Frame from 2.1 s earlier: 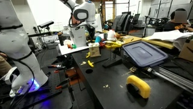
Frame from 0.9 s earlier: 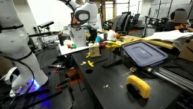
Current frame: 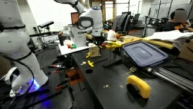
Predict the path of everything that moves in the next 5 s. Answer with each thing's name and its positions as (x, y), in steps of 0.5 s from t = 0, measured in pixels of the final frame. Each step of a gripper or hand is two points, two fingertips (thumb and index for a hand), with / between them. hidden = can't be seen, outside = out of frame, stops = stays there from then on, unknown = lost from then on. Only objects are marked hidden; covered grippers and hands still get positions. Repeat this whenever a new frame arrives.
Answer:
small yellow T-handle hex key: (99, 48) (102, 51) (103, 52) (105, 54) (106, 54) (107, 55) (107, 55) (107, 56) stops
gripper: (99, 47)/(101, 46) (102, 51)/(103, 50) (104, 51)/(105, 50) (105, 53)/(106, 52) (106, 53)/(107, 52) (106, 54)/(108, 52) (107, 54)/(108, 53) (107, 55)/(108, 53) (107, 55)/(108, 54) stops

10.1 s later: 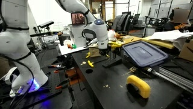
small yellow T-handle hex key: (107, 57) (106, 57) (103, 58) stops
human hand on the left: outside outside outside outside outside outside outside (5, 6)/(9, 9) (12, 7)/(18, 9) (17, 8)/(22, 10) (19, 8)/(23, 10)
gripper: (106, 56)/(107, 55) (106, 56)/(107, 55) (103, 57)/(104, 56) (98, 60)/(102, 57) (96, 62)/(103, 57) (101, 51)/(108, 44) (95, 47)/(100, 39) (89, 35)/(92, 30) (90, 23)/(91, 21) (100, 20)/(96, 20) (104, 19)/(98, 20)

